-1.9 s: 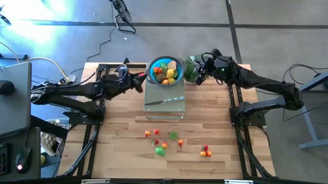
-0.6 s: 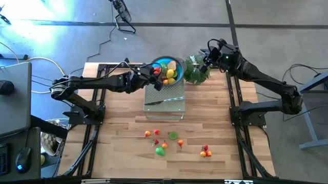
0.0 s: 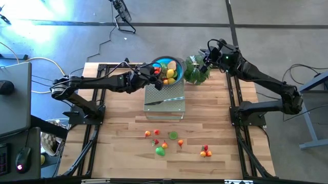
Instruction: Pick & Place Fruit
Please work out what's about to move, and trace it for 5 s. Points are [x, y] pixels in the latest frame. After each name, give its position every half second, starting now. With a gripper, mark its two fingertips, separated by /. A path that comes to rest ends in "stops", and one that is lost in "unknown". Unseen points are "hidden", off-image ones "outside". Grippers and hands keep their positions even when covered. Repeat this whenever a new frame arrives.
robot's left gripper: [157, 70]/[161, 73] [156, 69]/[161, 72] [158, 66]/[164, 70] [160, 71]/[165, 74] [157, 78]/[162, 83] [149, 85]/[153, 92] [138, 93]/[141, 100] [131, 93]/[133, 100] [131, 94]/[134, 101] stops
robot's right gripper: [198, 52]/[200, 50] [198, 52]/[200, 50] [198, 52]/[200, 50] [196, 55]/[197, 53] [190, 63]/[191, 61] [187, 73]/[188, 71] [185, 79]/[186, 77] [177, 93]/[178, 91] [185, 118]/[185, 116] [188, 133]/[188, 131] [184, 143]/[183, 141]

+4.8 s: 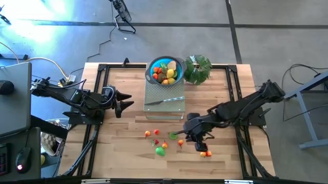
robot's right gripper: [187, 141]/[187, 139] [181, 144]/[181, 142] [184, 144]/[184, 134] [182, 145]/[182, 136] [181, 146]/[181, 137] [180, 147]/[180, 138] [179, 150]/[179, 141] [180, 147]/[179, 138] [183, 147]/[179, 138] [186, 149]/[182, 140] [185, 149]/[181, 140]

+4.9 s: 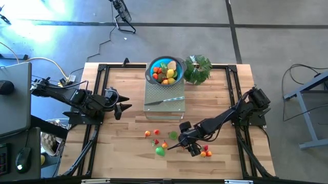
red-yellow cherry: hidden hidden hidden hidden [178, 129] [178, 107] [176, 87] [176, 72] [176, 70] [176, 72] [175, 75]
robot's left gripper: [130, 99]/[132, 105] [129, 99]/[132, 105] [129, 99]/[132, 105] [129, 99]/[132, 105] [129, 99]/[132, 105] [129, 99]/[132, 104] [128, 94]/[131, 99] [125, 88]/[130, 92] stops
robot's right gripper: [185, 149]/[181, 140] [184, 149]/[181, 141] [184, 148]/[182, 143] [183, 147]/[181, 143] [177, 131]/[177, 126] [177, 111]/[178, 107] [174, 89]/[176, 85] [175, 71]/[177, 68] [175, 70]/[177, 67] [176, 73]/[178, 70] [175, 75]/[179, 68]

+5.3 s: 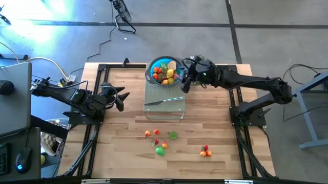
robot's left gripper: [125, 88]/[130, 93] [125, 88]/[130, 93] [125, 88]/[130, 93] [126, 90]/[130, 94] [126, 90]/[130, 95] [127, 93]/[131, 98] stops
robot's right gripper: [175, 76]/[179, 69] [186, 86]/[188, 80] [198, 108]/[200, 104] [213, 121]/[215, 118] [216, 125]/[219, 124] [215, 126]/[219, 124] [210, 131]/[220, 130] [206, 143]/[215, 142] [202, 148]/[211, 147] stops

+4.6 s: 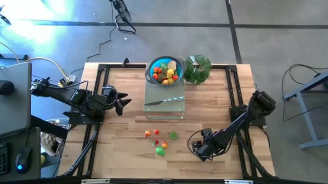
red strawberry: hidden hidden hidden hidden hidden hidden [181, 115] [175, 92] [170, 75] [167, 68] [168, 63]
robot's left gripper: [128, 95]/[131, 100] [128, 95]/[131, 100] [128, 95]/[131, 100] [127, 95]/[131, 100] [127, 95]/[130, 100] [127, 95]/[130, 100] [127, 95]/[130, 100] [127, 95]/[130, 100] [126, 93]/[130, 98] [124, 88]/[128, 93] [123, 86]/[127, 90]
robot's right gripper: [201, 147]/[208, 146] [201, 148]/[208, 147] [203, 148]/[207, 147] [203, 147]/[207, 146] [201, 146]/[205, 145] [195, 141]/[199, 139] [182, 124]/[184, 122] [170, 92]/[172, 91] [170, 73]/[171, 72] [162, 69]/[165, 68] [165, 65]/[168, 63]

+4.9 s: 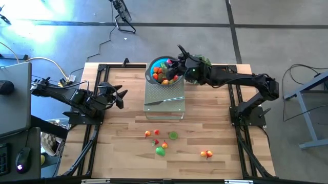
red strawberry: [169, 62] [167, 67] [164, 71] [162, 73] stops
robot's left gripper: [123, 86]/[127, 90] [122, 86]/[127, 90] [123, 86]/[127, 90] [123, 86]/[128, 90] [123, 86]/[128, 91] [123, 86]/[128, 91] [125, 88]/[129, 93] [127, 91]/[131, 96] [132, 97]/[135, 102] [134, 107]/[137, 114] [136, 116]/[138, 123]
robot's right gripper: [165, 64]/[168, 62] [163, 71]/[166, 68] [162, 75]/[167, 71] [161, 78]/[166, 73] [163, 74]/[168, 68] [168, 65]/[174, 59] [168, 69]/[172, 64] [172, 70]/[175, 66] [174, 86]/[176, 84] [179, 102]/[181, 100] [182, 110]/[183, 108]

